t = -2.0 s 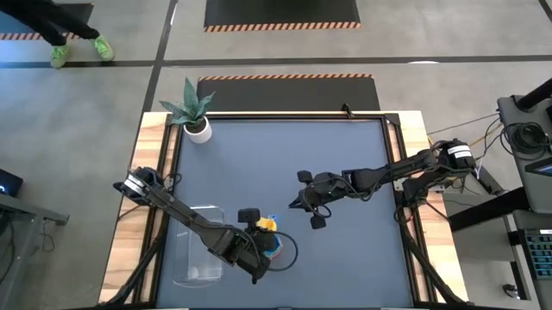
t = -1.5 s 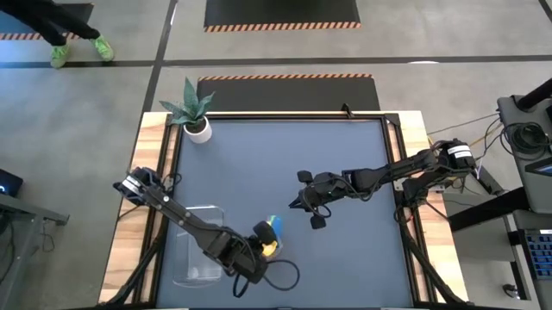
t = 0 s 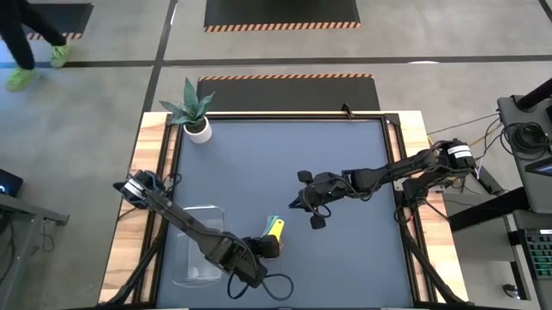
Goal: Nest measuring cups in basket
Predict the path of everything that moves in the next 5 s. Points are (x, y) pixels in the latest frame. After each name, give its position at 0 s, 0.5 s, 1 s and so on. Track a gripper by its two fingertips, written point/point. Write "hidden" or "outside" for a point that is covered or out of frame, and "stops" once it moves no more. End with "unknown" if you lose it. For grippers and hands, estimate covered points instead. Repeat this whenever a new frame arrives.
robot's left gripper: (262, 246)/(262, 246) (262, 245)/(261, 245) (257, 230)/(257, 230) (259, 227)/(259, 227) (261, 228)/(261, 228) (260, 228)/(260, 228) (262, 228)/(262, 228) (264, 227)/(264, 227) stops
robot's right gripper: (289, 207)/(289, 207) (289, 207)/(289, 207) (289, 207)/(289, 207) (294, 217)/(294, 217) (289, 225)/(289, 224) (283, 226)/(283, 226) (282, 224)/(282, 224) stops

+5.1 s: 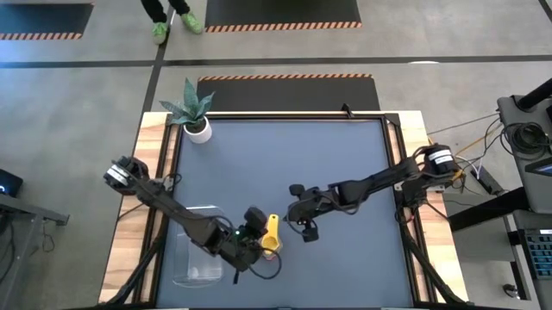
robot's left gripper: (267, 231)/(267, 231) (269, 247)/(269, 247) (268, 247)/(268, 247) (267, 248)/(267, 248) (267, 248)/(267, 248) (267, 249)/(267, 249) (267, 248)/(267, 248) (259, 235)/(259, 235) (237, 206)/(237, 206) (219, 185)/(219, 185) (210, 166)/(210, 166)
robot's right gripper: (283, 220)/(283, 220) (283, 223)/(283, 223) (284, 224)/(284, 223) (284, 224)/(284, 223) (285, 224)/(285, 224) (285, 225)/(285, 224) (286, 227)/(286, 227) (290, 225)/(290, 225) (303, 207)/(303, 207) (318, 189)/(318, 189) (332, 176)/(332, 176)

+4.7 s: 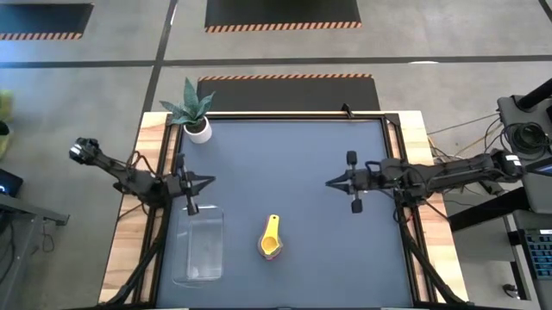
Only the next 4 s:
robot's left gripper: (215, 179)/(215, 179) (206, 165)/(206, 165) (207, 168)/(207, 168) (212, 173)/(212, 173) (213, 173)/(213, 173) (212, 168)/(212, 168) stops
robot's right gripper: (325, 184)/(325, 184) (336, 176)/(336, 176) (344, 175)/(344, 175) (352, 173)/(352, 173) (348, 180)/(348, 180) stops

